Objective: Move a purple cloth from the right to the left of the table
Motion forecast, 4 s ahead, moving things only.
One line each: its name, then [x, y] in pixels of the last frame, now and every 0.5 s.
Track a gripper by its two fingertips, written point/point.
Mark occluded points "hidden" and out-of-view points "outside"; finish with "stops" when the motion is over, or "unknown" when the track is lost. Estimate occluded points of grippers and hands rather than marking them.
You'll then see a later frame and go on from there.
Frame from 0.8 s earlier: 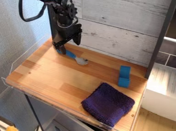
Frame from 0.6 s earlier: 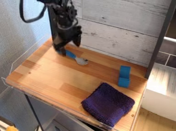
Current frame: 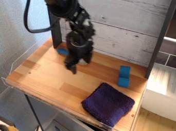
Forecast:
purple cloth: [108, 104] [108, 104] [108, 104] [104, 101] [92, 92] [65, 79] [42, 70] [40, 70] [38, 70]
black robot gripper: [75, 74]/[89, 63] [91, 89]/[105, 78] [105, 102]/[118, 91] [102, 101]/[111, 94] [89, 94]/[95, 89] [64, 81]/[70, 78] [40, 72]/[46, 68] [37, 64]/[45, 56] [35, 55]/[44, 44]

